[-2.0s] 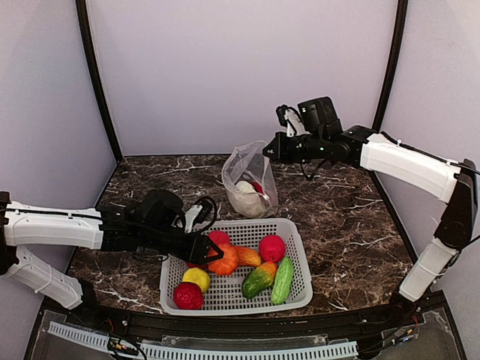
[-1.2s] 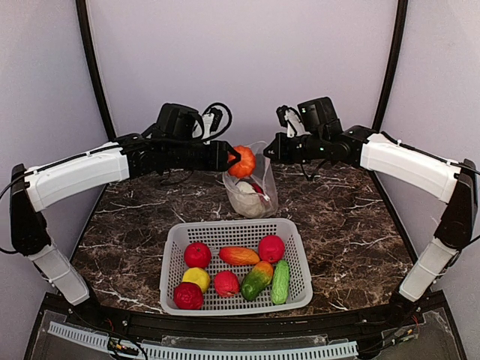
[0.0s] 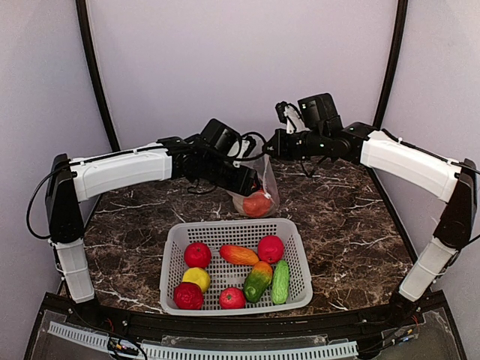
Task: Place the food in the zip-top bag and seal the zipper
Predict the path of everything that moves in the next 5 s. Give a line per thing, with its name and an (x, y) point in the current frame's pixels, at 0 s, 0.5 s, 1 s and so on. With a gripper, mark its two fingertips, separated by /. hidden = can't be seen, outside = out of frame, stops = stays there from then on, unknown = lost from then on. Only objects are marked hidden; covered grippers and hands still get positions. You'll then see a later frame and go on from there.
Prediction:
red apple: (197, 255) (197, 255) (197, 255) (198, 255) (202, 256) (208, 255) (209, 254) (206, 246) (209, 216) (233, 169) (249, 170)
yellow lemon: (196, 281) (196, 281) (196, 281) (196, 280) (196, 280) (197, 278) (198, 278) (198, 276) (198, 273) stops
left gripper: (259, 188)/(257, 179) (242, 181)/(239, 173) (210, 197)/(206, 191) (203, 246)/(201, 237) (208, 258)/(211, 247) (212, 265)/(219, 251) (213, 266)/(220, 251) (211, 258)/(215, 243) (214, 223)/(212, 212) (239, 173)/(235, 164) (254, 171)/(250, 161)

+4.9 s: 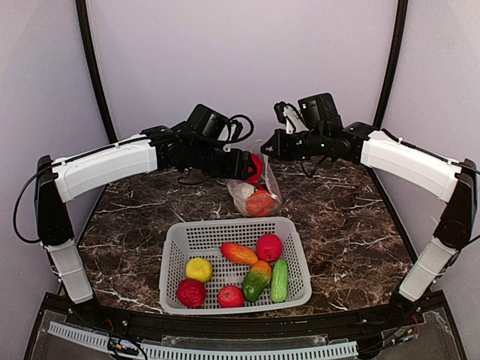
clear zip-top bag: (253, 181) (253, 180) (252, 180) (252, 180) (253, 178) (257, 165) (250, 168) (248, 170) stops
orange pumpkin: (259, 203) (258, 203) (257, 203) (257, 203) (257, 202) (259, 188) (251, 189) (248, 191) stops
red apple: (249, 167) (249, 176) (249, 185) (249, 185) (250, 182) (254, 164) (252, 167) (251, 170) (251, 171) (252, 172) (255, 173)
left gripper: (256, 170)/(252, 160) (248, 173)/(244, 164) (241, 177)/(237, 169) (236, 190)/(234, 186) (236, 191)/(236, 188) (243, 161)/(242, 158) (239, 154)/(239, 152) (235, 152)/(233, 148) (215, 208)/(212, 202) (207, 255)/(209, 245) (207, 270)/(214, 258)
right gripper: (261, 150)/(261, 148) (261, 150)/(261, 148) (260, 150)/(260, 148) (260, 150)/(260, 148) (261, 148)/(261, 146) (265, 133)/(265, 130) (264, 139)/(264, 137) (262, 142)/(262, 139) stops

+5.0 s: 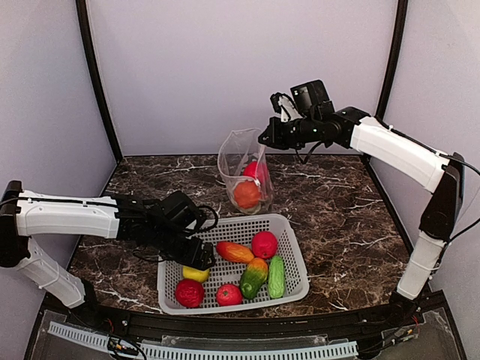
yellow lemon: (196, 272) (195, 273) (194, 272) (191, 264) (206, 219) (234, 163) (235, 178) stops
round bright red fruit: (264, 245) (259, 242) (255, 241) stops
left gripper: (207, 270)/(214, 258) (204, 275)/(211, 262) (200, 277)/(208, 263) (197, 268)/(205, 254) (212, 221)/(216, 209) (245, 159)/(244, 149) (249, 167)/(251, 156) (246, 163)/(245, 155) (223, 174)/(220, 168) (226, 178)/(225, 175) (222, 178)/(222, 176)

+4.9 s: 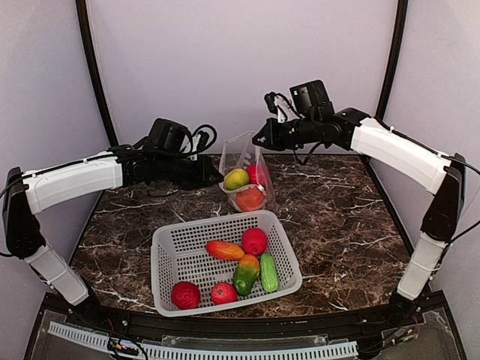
clear zip-top bag: (247, 173) (224, 178) (211, 180) (211, 180) (211, 178) (211, 180) (211, 182) (212, 185) stops
orange pumpkin: (250, 198) (228, 200) (216, 201) (215, 201) (215, 200) (216, 200) stops
red apple: (257, 175) (235, 179) (222, 181) (222, 181) (222, 180) (222, 181) (223, 182) (222, 184) stops
yellow lemon: (236, 180) (213, 183) (200, 185) (199, 185) (199, 184) (199, 186) (199, 188) (199, 190) (198, 191) stops
white cauliflower: (245, 196) (226, 204) (215, 208) stops
left gripper: (224, 180)/(223, 178) (210, 168)/(209, 166) (202, 161)/(201, 158) (201, 159)/(200, 157) (200, 157)/(199, 154) (200, 144)/(194, 136) (200, 131)/(189, 117) (223, 167)/(220, 149) (230, 172)/(228, 160) (237, 178)/(237, 172) (236, 176)/(236, 173)
right gripper: (252, 141)/(252, 139) (236, 140)/(237, 136) (232, 156)/(234, 151) (234, 181)/(237, 176) (232, 185)/(233, 182) (232, 181)/(233, 178) stops

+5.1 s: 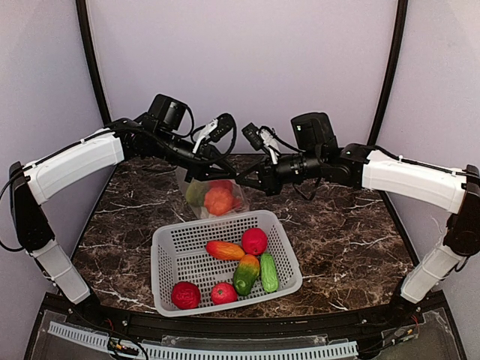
left gripper: (236, 176)/(236, 173) (238, 173)/(238, 170) (240, 171)/(240, 168) (242, 169)/(242, 166) (242, 169)/(242, 165) (241, 166)/(241, 163) (232, 165)/(232, 162) (229, 166)/(229, 163) (230, 168)/(230, 165) (230, 165)/(230, 161) (227, 161)/(227, 153)
right gripper: (235, 180)/(235, 177) (238, 177)/(238, 174) (240, 175)/(240, 172) (241, 173)/(241, 170) (243, 171)/(243, 168) (250, 167)/(250, 164) (272, 155)/(272, 150) (264, 159)/(264, 154) (239, 171)/(241, 166) (234, 169)/(234, 165) (233, 169)/(233, 165)

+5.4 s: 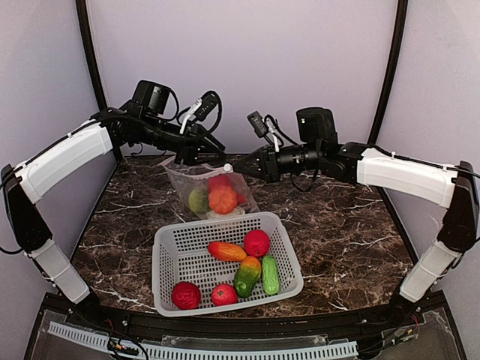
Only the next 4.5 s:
clear zip-top bag: (211, 188) (211, 188) (211, 188) (211, 188) (214, 188) (216, 187) (219, 187) stops
orange pumpkin: (222, 200) (222, 200) (222, 200) (222, 200) (224, 199) (226, 198) (230, 198) stops
red chili pepper: (239, 199) (239, 199) (239, 199) (239, 199) (242, 198) (244, 198) (247, 197) stops
left gripper: (225, 157)/(225, 148) (228, 161)/(228, 154) (230, 165)/(230, 161) (231, 167)/(231, 164) (236, 166)/(236, 163) (240, 164)/(240, 161) stops
right gripper: (233, 168)/(233, 165) (233, 168)/(233, 165) (233, 168)/(233, 165) (233, 168)/(233, 165) (237, 167)/(237, 164) (241, 165)/(241, 162) (247, 163)/(247, 160) (252, 160)/(252, 157) stops

